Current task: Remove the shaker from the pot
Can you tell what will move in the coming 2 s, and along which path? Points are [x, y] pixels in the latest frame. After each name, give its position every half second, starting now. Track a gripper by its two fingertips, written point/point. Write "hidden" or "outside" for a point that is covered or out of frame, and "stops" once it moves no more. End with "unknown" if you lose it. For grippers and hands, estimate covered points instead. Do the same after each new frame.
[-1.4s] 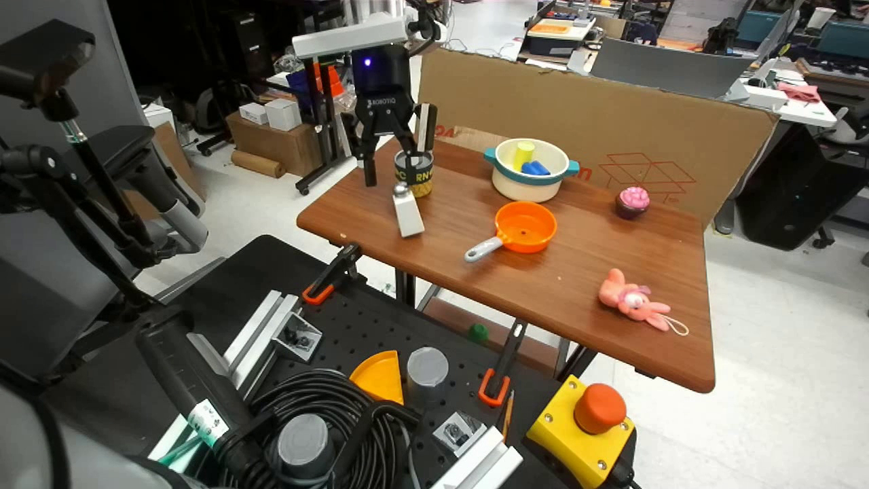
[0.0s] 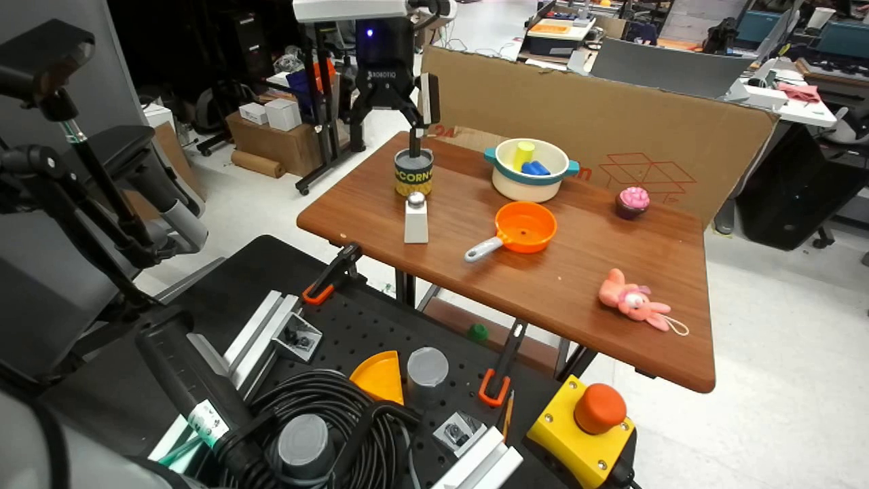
gripper: [412, 155]/[359, 150] [430, 92]/[374, 87] [443, 56]/[384, 52] [430, 51]/[367, 49] [427, 46]/[363, 45]

